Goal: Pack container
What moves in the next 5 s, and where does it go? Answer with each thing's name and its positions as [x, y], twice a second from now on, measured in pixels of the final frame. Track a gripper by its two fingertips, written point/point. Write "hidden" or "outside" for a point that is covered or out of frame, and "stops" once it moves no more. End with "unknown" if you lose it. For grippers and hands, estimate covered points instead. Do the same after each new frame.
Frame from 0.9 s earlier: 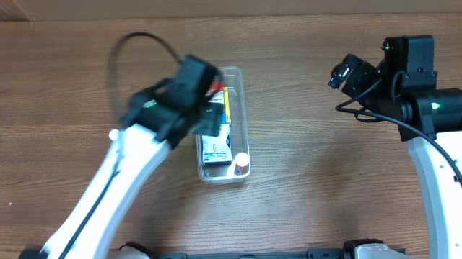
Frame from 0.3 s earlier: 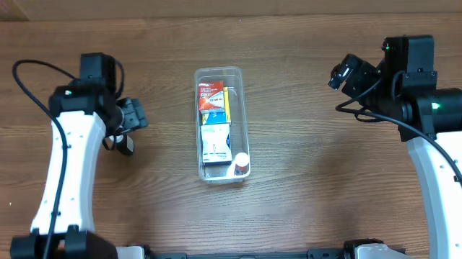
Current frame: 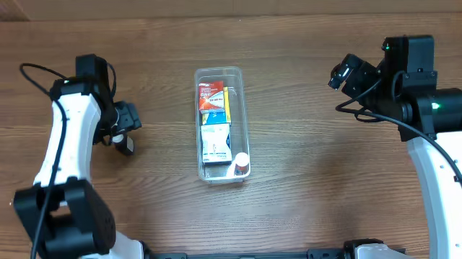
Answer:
small dark bottle with white cap: [123, 144] [126, 145] [131, 143] hidden hidden hidden hidden [214, 168] stops
robot's left gripper: [105, 139]/[134, 127] [118, 140]/[130, 135] [125, 139]/[133, 136] [199, 130]/[208, 132] [210, 162]/[219, 164] [213, 165]/[221, 168] [213, 161]/[229, 167] [184, 134]/[206, 139] [64, 188]/[116, 177] [89, 194]/[132, 178] [119, 159]/[160, 156]

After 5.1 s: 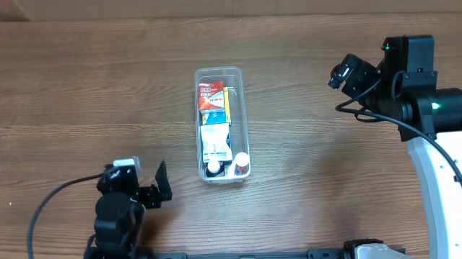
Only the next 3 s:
robot's right gripper: [334, 71]/[368, 91] [334, 71]/[368, 91] [334, 71]/[368, 91] [334, 71]/[368, 92] [342, 114]/[382, 119] [336, 160]/[372, 163] [331, 160]/[366, 162]

